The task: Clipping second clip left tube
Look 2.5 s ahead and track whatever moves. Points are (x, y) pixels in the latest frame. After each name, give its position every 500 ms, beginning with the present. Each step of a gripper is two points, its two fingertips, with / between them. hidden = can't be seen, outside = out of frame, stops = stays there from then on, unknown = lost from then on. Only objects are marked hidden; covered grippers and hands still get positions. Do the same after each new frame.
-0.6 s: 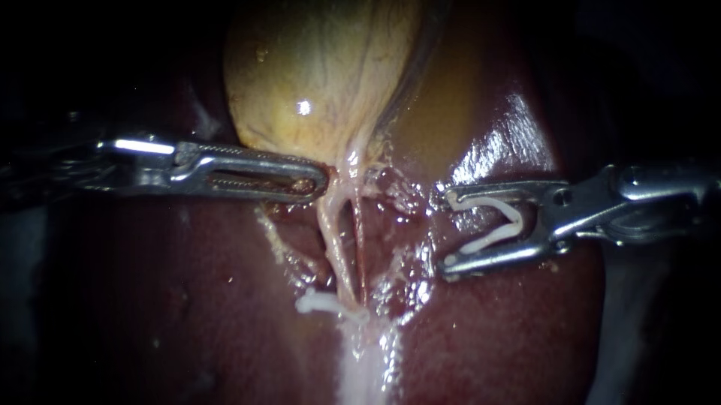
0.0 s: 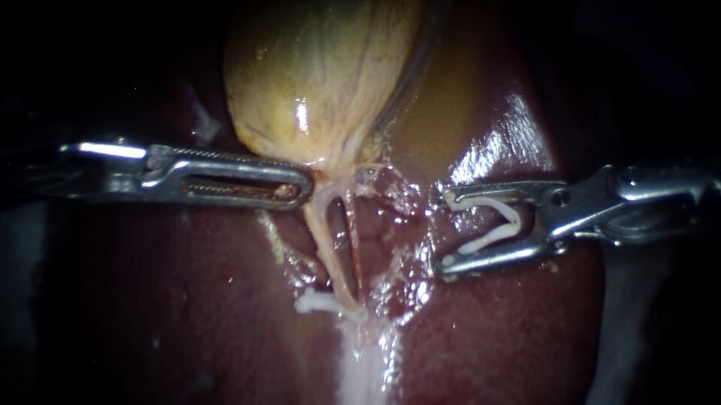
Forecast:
white surgical clip: (487, 226) (442, 243) (397, 259) (364, 271) (341, 281) (318, 290)
right gripper: (445, 197)/(439, 271) (403, 214)/(395, 286) (361, 231)/(350, 300) (329, 249)/(320, 306) (305, 268)/(298, 305) (281, 287)/(277, 305)

